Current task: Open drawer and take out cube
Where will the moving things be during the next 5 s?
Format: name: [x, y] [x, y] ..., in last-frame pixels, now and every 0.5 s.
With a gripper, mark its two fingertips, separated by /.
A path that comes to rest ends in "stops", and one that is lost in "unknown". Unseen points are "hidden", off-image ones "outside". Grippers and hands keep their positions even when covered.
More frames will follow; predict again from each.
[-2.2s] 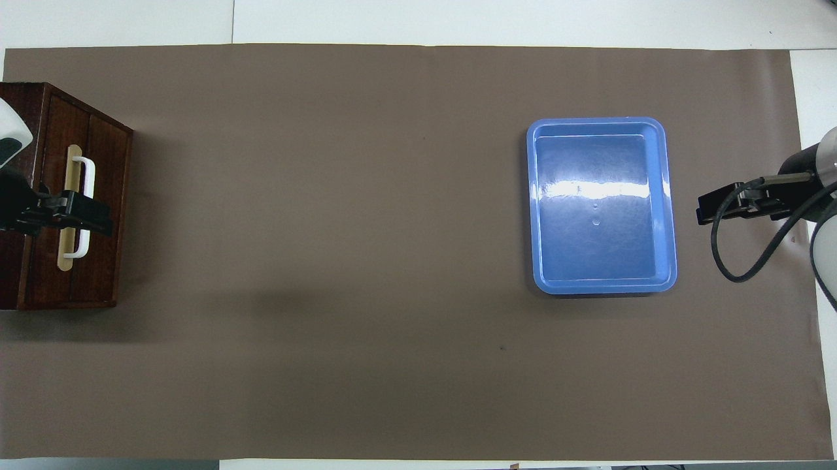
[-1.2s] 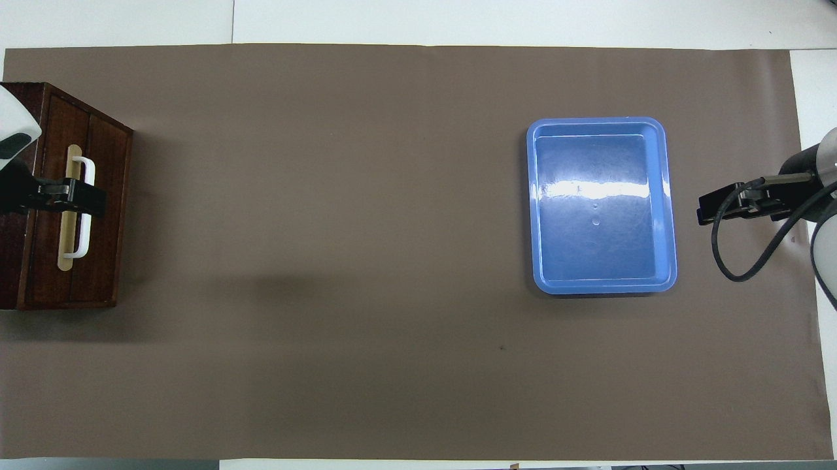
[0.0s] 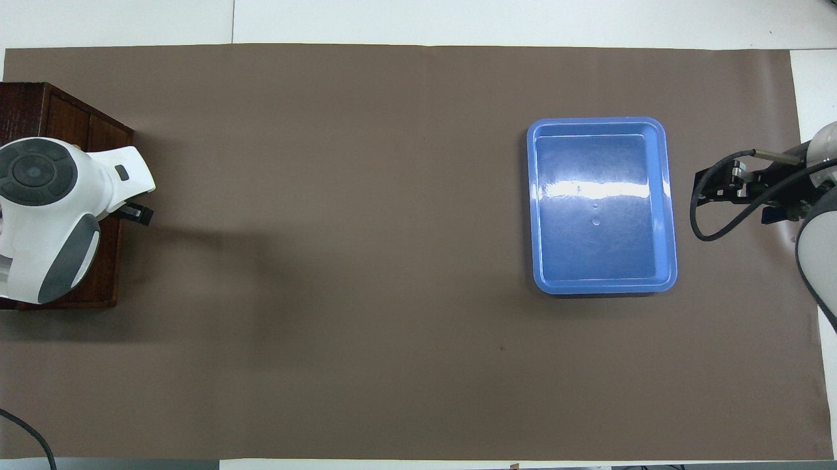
wooden drawer with white handle: [18, 201] [54, 201] [90, 201] stops
yellow cube: hidden hidden hidden hidden hidden [96, 225] [96, 225] [96, 225] [96, 225] [86, 218] [99, 201]
robot's left gripper: [132, 211]/[74, 192] [181, 206]/[127, 191] [215, 207]/[161, 191] [221, 208]/[167, 194] [184, 171]/[118, 165] [88, 145]/[30, 183] [81, 164]/[58, 219] [68, 190]/[58, 245] [83, 195]/[80, 248] [94, 208]/[94, 239] [62, 184]/[61, 220]
robot's right gripper: [763, 214]/[696, 199] [750, 209]/[686, 188] [760, 210]/[695, 188] [749, 211]/[687, 182] [633, 209]/[590, 165] [546, 217]/[525, 162] [506, 204]/[494, 146] [492, 192]/[480, 133] [457, 210]/[441, 156] [465, 204]/[451, 150] [466, 204]/[452, 150]

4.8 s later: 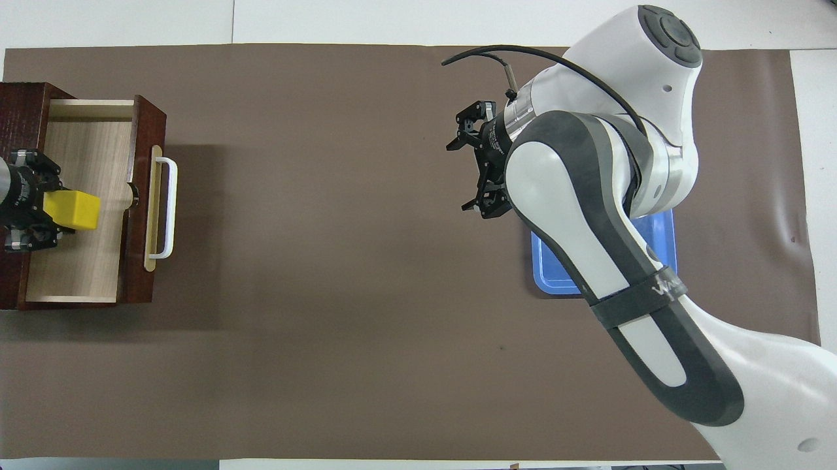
yellow cube: [72, 209] [135, 189] [313, 209] [344, 211] [382, 217] stops
robot's left gripper: [74, 198]/[73, 231] [132, 175]/[133, 212] [296, 197]/[302, 231] [330, 199]/[337, 229] [370, 203]/[378, 234] stops
robot's right gripper: [466, 204]/[451, 150] [467, 204]/[452, 150] [466, 213]/[449, 160] [450, 226]/[429, 175] [423, 232]/[405, 180] [430, 211]/[416, 157] [448, 207]/[433, 154] [424, 230]/[408, 179] [407, 237]/[392, 185] [394, 241]/[381, 188] [390, 235]/[380, 196]

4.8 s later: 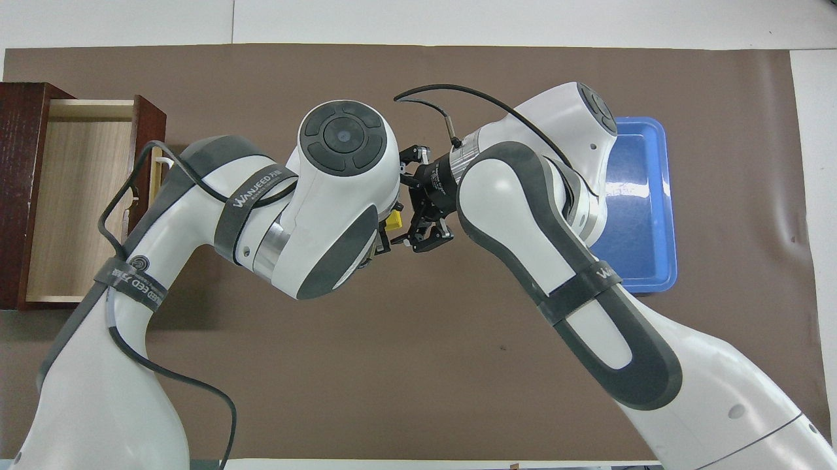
wooden drawer with white handle: [96, 201] [96, 201] [96, 201] [96, 201] [96, 201] [92, 201] [77, 201] [32, 201] [18, 201] stops
yellow cube: [383, 215] [383, 215] [382, 214] [394, 204] [481, 185] [600, 189] [609, 205] [600, 210] stops
robot's left gripper: [367, 201]/[376, 232] [367, 201]/[376, 232] [365, 197]/[376, 232] [326, 169]/[329, 224] [256, 157]/[224, 203] [220, 187]/[163, 198] [187, 200]/[128, 195] [138, 199]/[76, 191] [115, 197]/[52, 191] [85, 224]/[14, 226] [102, 241]/[34, 244]
robot's right gripper: [394, 239]/[381, 190] [388, 229]/[381, 199] [386, 229]/[378, 199] [385, 228]/[378, 198] [497, 190]/[489, 160] [605, 208]/[602, 180] [607, 221]/[604, 195] [594, 225]/[593, 199] [596, 229]/[594, 196] [628, 231]/[619, 183] [688, 234]/[653, 185]

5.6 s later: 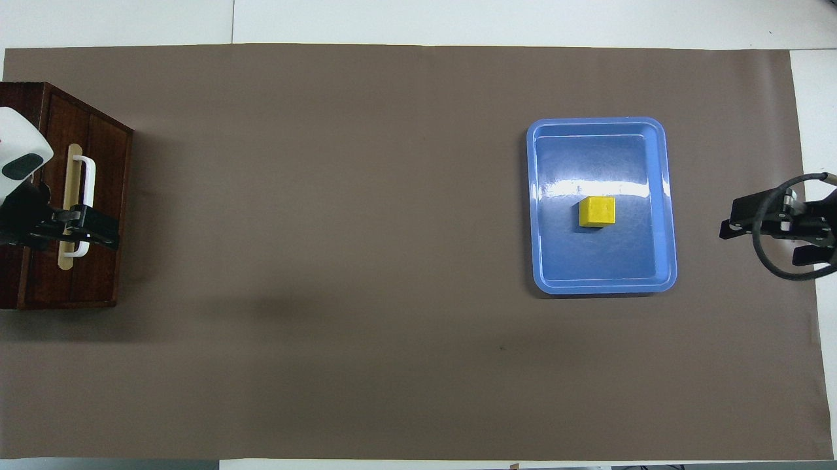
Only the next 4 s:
robot's left gripper: [113, 241]/[45, 242] [104, 239]/[35, 241] [107, 226]/[39, 227] stops
robot's right gripper: [794, 255]/[726, 231] [802, 234]/[734, 233] [795, 217]/[729, 218] [807, 232]/[736, 233] [816, 231]/[745, 234] [812, 227]/[742, 228] [814, 224]/[744, 225] [815, 209]/[744, 211] [815, 207]/[743, 208]

